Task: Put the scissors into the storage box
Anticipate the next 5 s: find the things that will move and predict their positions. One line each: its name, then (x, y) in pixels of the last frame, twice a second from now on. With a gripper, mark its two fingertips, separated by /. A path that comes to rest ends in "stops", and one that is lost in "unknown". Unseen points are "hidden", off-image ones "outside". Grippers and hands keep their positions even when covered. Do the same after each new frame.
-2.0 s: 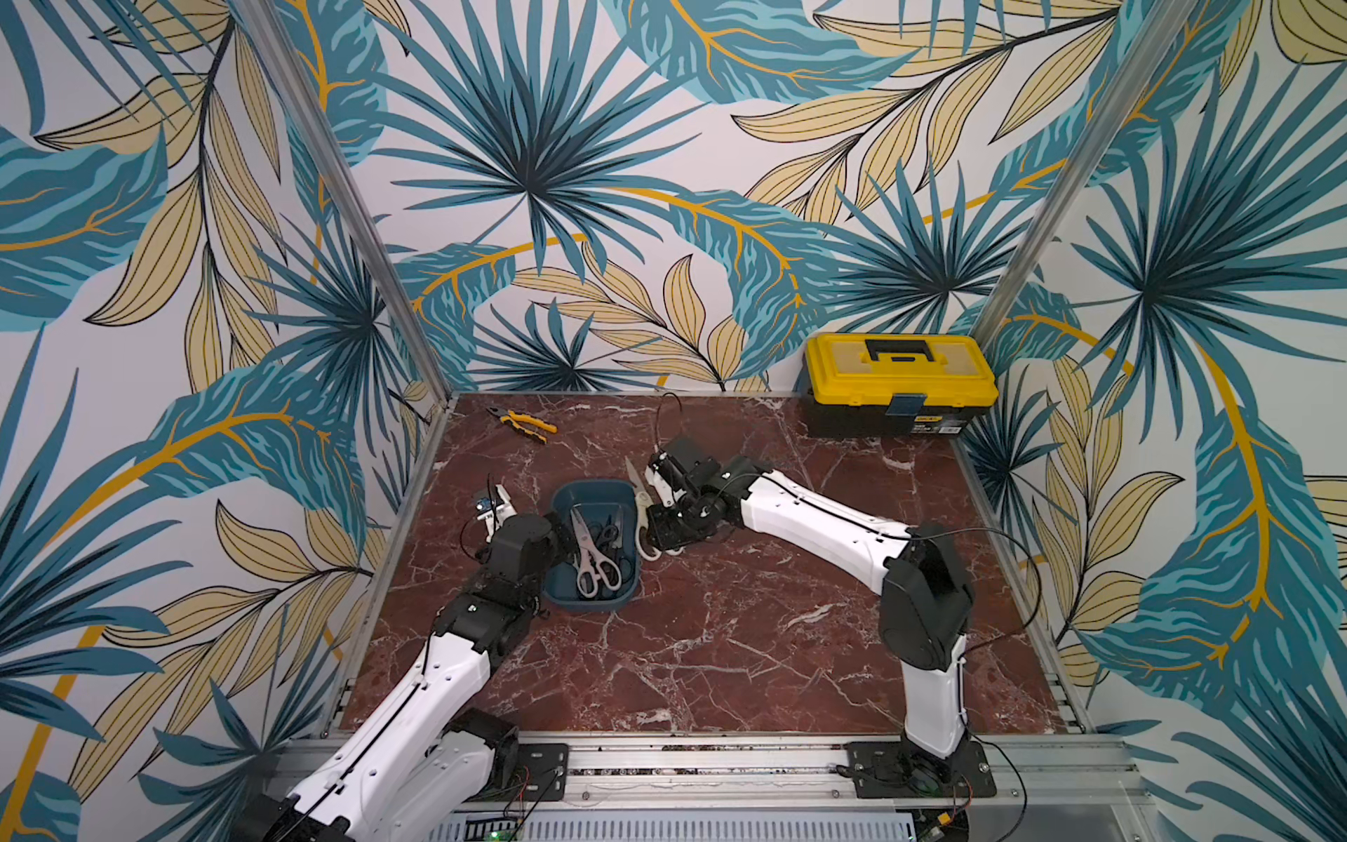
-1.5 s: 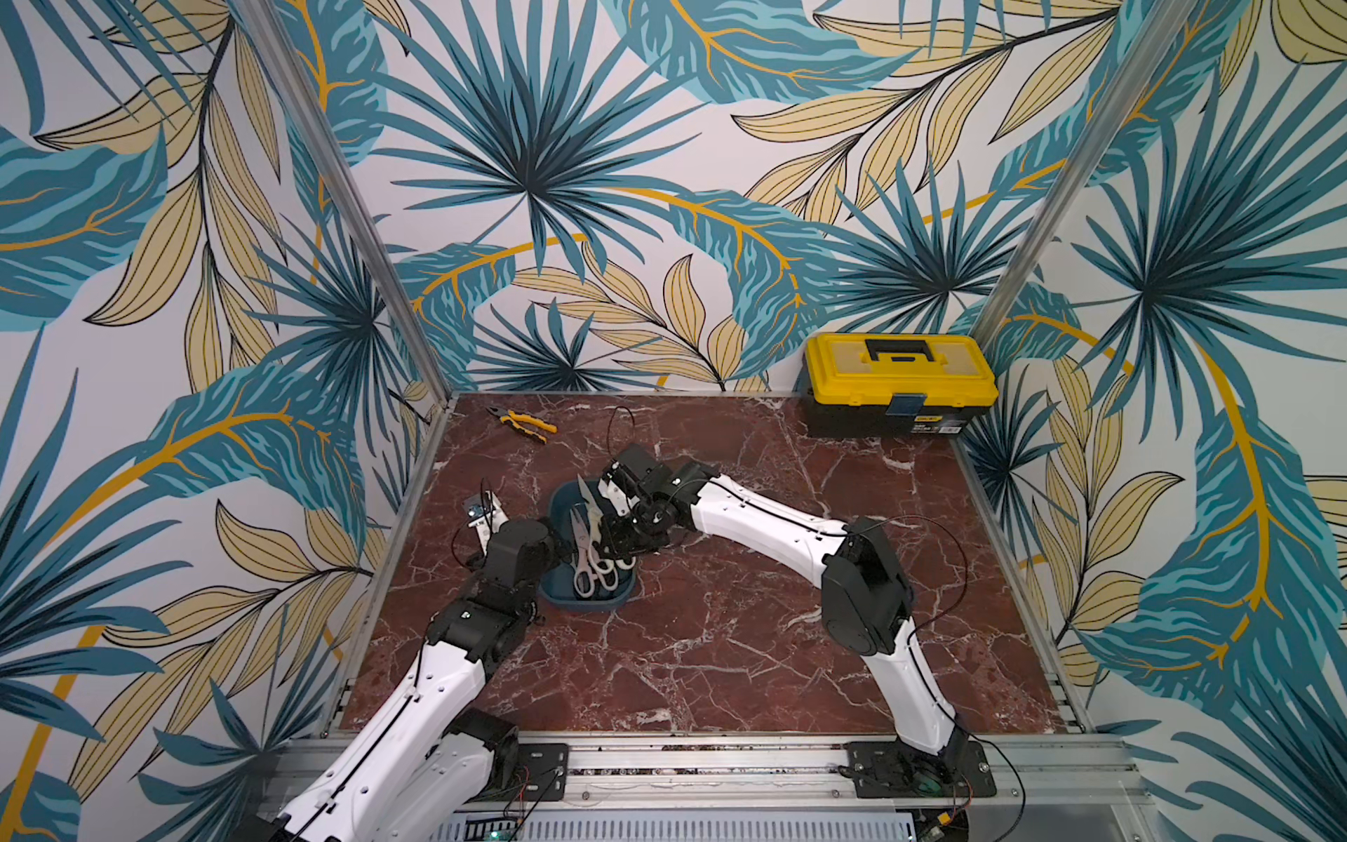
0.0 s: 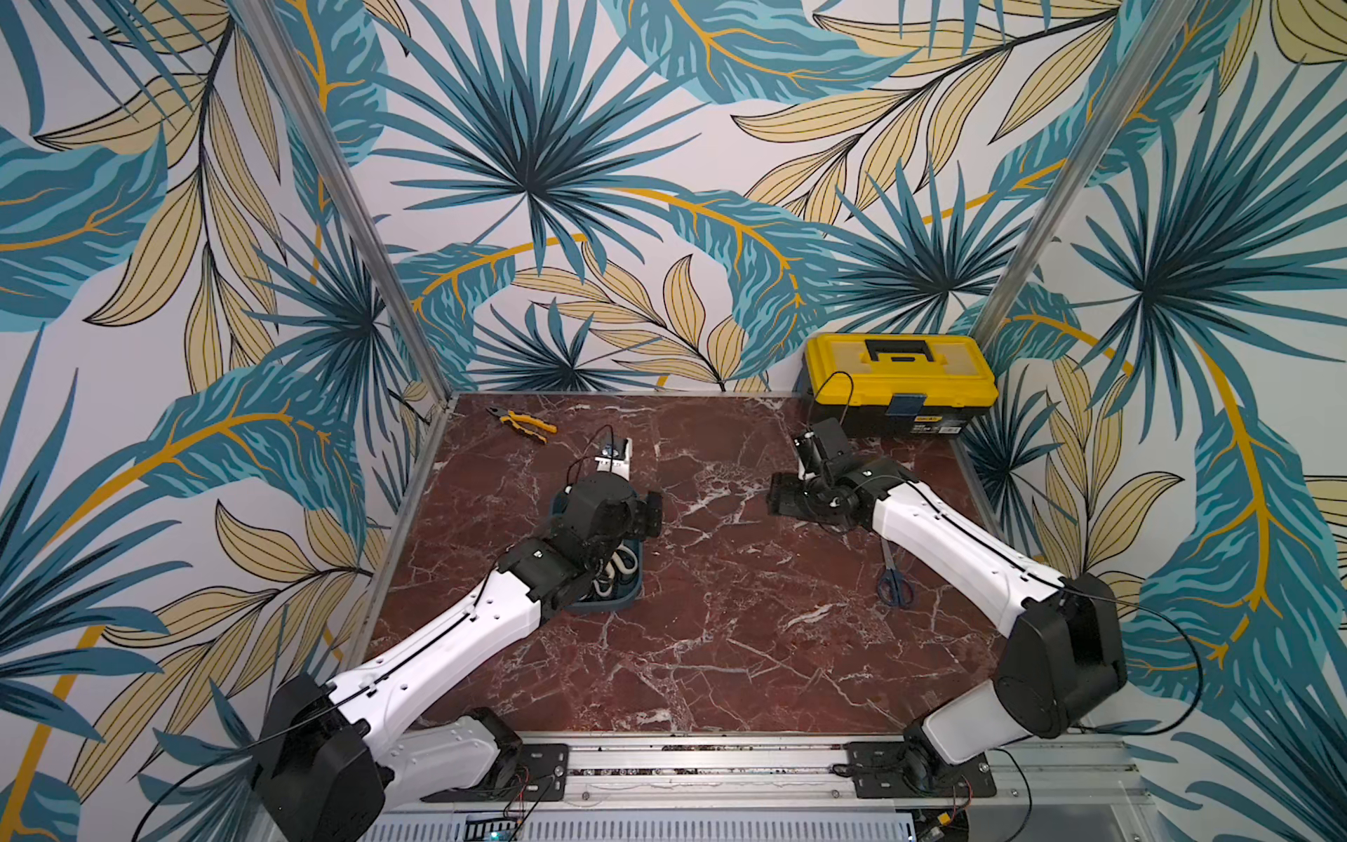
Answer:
blue-handled scissors: (892, 579) (892, 579) (892, 579) (883, 574) (866, 565) (826, 549) (802, 543) (792, 541) stops
robot's left gripper: (607, 481)/(660, 490) (711, 495)/(752, 526) (726, 506)/(764, 539) (724, 505)/(763, 536) (700, 489)/(743, 512) (652, 482)/(699, 494) (612, 488)/(661, 490) (606, 487)/(655, 487) (598, 486)/(648, 484) (589, 488)/(638, 483) (588, 488)/(637, 484)
robot's right gripper: (770, 498)/(807, 504) (860, 542)/(897, 558) (882, 578)/(915, 593) (878, 594)/(899, 604) (860, 581)/(872, 586) (811, 561)/(816, 563) (786, 560)/(789, 560) (778, 555)/(781, 555) (777, 551)/(780, 551) (785, 543)/(807, 545) (780, 541)/(799, 543)

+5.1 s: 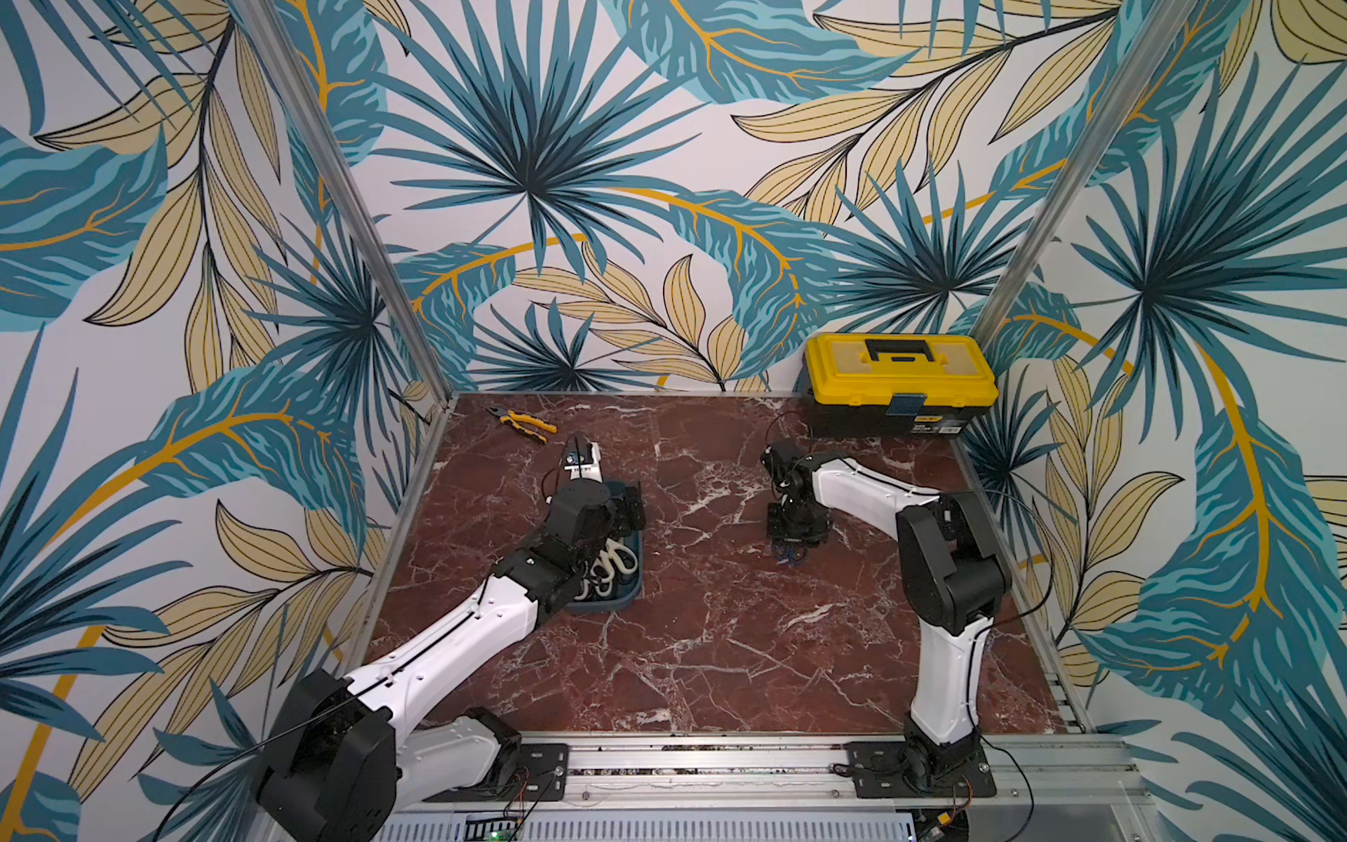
blue-handled scissors: (789, 539) (789, 539) (787, 535) (775, 527) (732, 530) (654, 532) (602, 552) stops
robot's left gripper: (587, 489)/(637, 485) (585, 491)/(636, 487) (585, 491)/(636, 487) (560, 488)/(609, 476) (501, 495)/(548, 468) (464, 540)/(509, 503) (446, 556)/(493, 516) (432, 542)/(489, 511) (464, 526)/(522, 512) (501, 505)/(556, 505) (515, 507)/(569, 510)
robot's right gripper: (781, 544)/(799, 545) (785, 541)/(794, 542) (782, 538)/(792, 539) (771, 528)/(781, 528) (728, 540)/(738, 538) (633, 546)/(642, 543) (588, 557)/(612, 550) (697, 471)/(736, 461) (846, 502)/(892, 500) (865, 503)/(910, 506) (863, 504)/(907, 506)

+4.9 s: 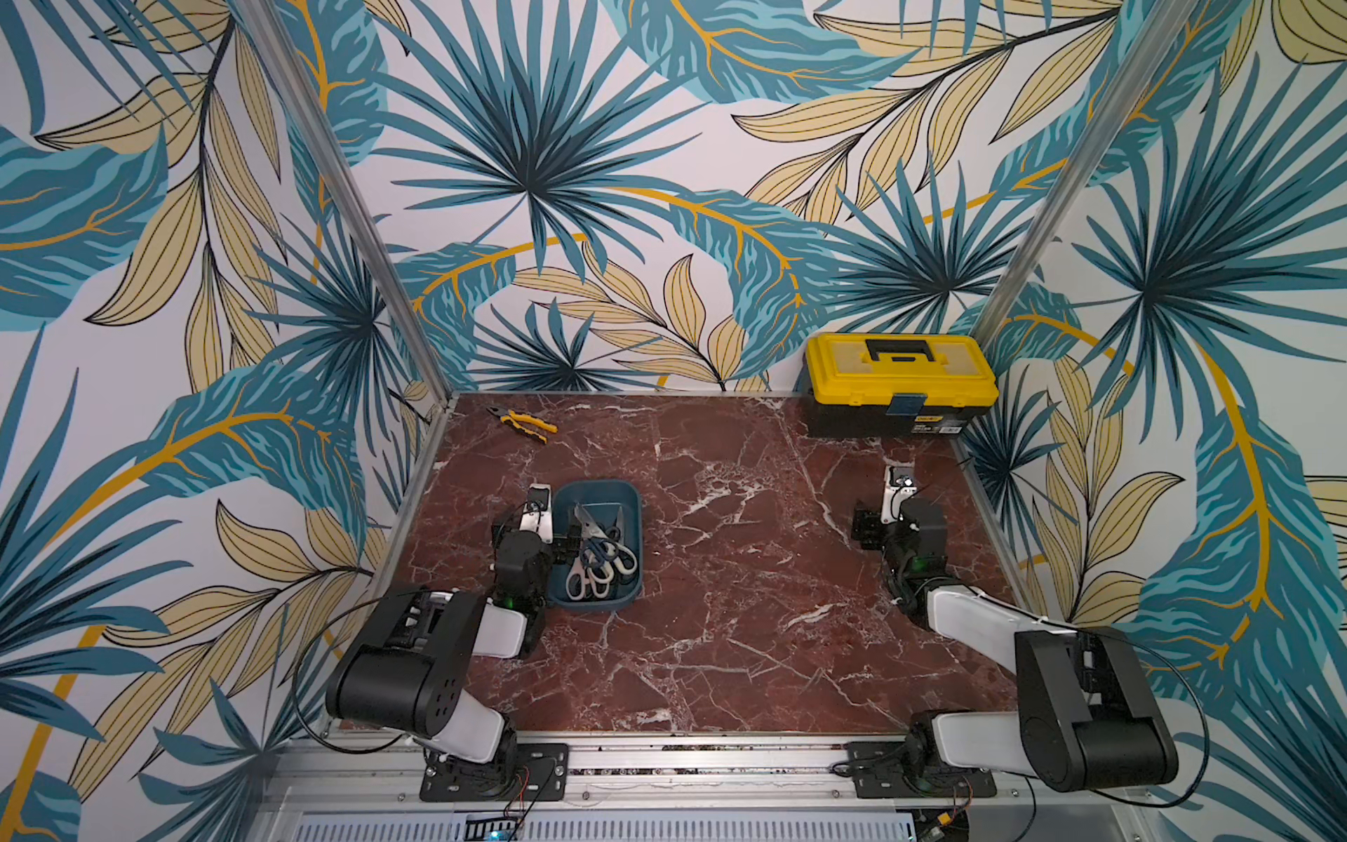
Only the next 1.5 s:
robot's right gripper: (859, 502)/(903, 504) (887, 502)/(931, 511) (862, 500)/(911, 508) (844, 499)/(893, 503)

